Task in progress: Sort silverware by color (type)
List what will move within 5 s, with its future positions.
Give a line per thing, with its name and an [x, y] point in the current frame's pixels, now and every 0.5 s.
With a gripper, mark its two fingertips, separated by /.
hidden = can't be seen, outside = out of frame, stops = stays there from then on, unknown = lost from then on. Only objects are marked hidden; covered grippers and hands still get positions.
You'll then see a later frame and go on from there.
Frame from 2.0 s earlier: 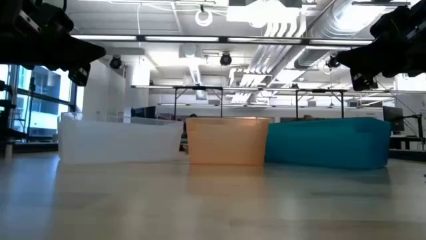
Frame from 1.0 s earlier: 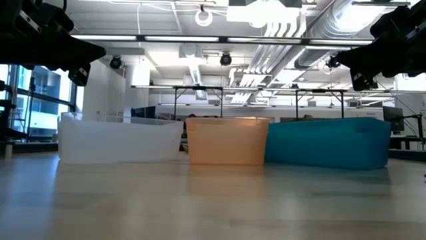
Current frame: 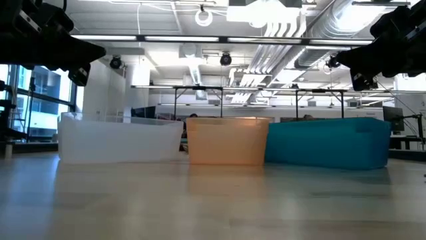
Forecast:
robot's left gripper: [106, 55]/[106, 55] [106, 54]/[106, 54] [106, 55]/[106, 55] [106, 54]/[106, 54] [106, 55]/[106, 55] [106, 55]/[106, 55] [106, 54]/[106, 54] [106, 27]/[106, 27] outside outside outside
robot's right gripper: [337, 60]/[337, 60] [337, 60]/[337, 60] [337, 60]/[337, 60] [336, 59]/[336, 59] [336, 57]/[336, 57] outside outside [278, 9]/[278, 9] outside outside [245, 48]/[245, 48]

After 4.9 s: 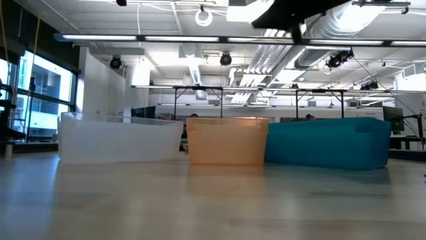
robot's right gripper: [251, 29]/[251, 29] [242, 112]/[245, 113] [237, 143]/[246, 145] [238, 152]/[247, 153] [244, 154]/[247, 154] [248, 151]/[249, 151] [259, 148]/[260, 148] [265, 140]/[266, 140] [255, 141]/[260, 142] [256, 155]/[263, 154] [262, 159]/[263, 159]

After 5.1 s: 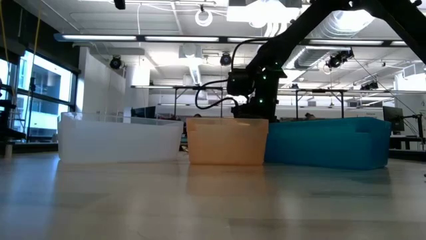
robot's right gripper: [263, 160]/[264, 159] [265, 158]/[266, 157] [259, 124]/[259, 124] [247, 115]/[247, 115] [236, 135]/[244, 136] [233, 148]/[242, 149] [240, 154]/[249, 154] [237, 156]/[247, 155] [240, 155]/[240, 155] [241, 155]/[241, 155] [240, 142]/[240, 142]

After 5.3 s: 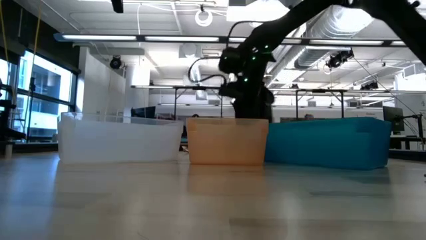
metal spoon with gray handle: hidden [266, 101] [255, 40] [251, 2] [247, 0] [239, 0] stops
robot's left gripper: outside outside outside outside outside [238, 0]/outside outside outside stops
robot's right gripper: [238, 128]/[238, 128] [256, 93]/[256, 93] [242, 10]/[242, 10] outside outside outside outside outside outside outside outside

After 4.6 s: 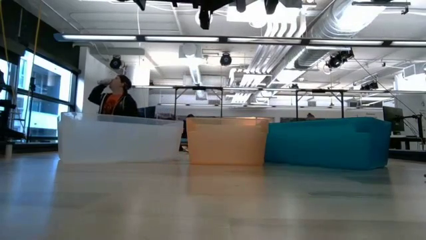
metal spoon with gray handle: [240, 0] [240, 0] hidden hidden hidden hidden hidden [134, 91] [130, 117] [125, 142] [121, 151]
robot's left gripper: outside outside outside outside outside outside [142, 45]/[143, 44] [123, 105]/[123, 104] [113, 123]/[113, 123] [100, 146]/[99, 145] [96, 159]/[95, 159]

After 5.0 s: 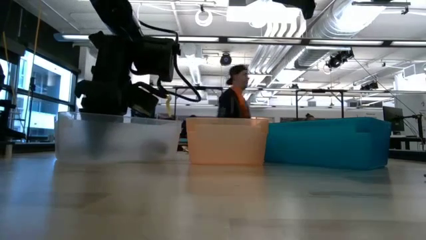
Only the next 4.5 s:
robot's left gripper: [96, 159]/[95, 159] [98, 159]/[96, 159] [104, 154]/[102, 154] [105, 146]/[102, 145] [140, 87]/[141, 80] outside outside stops

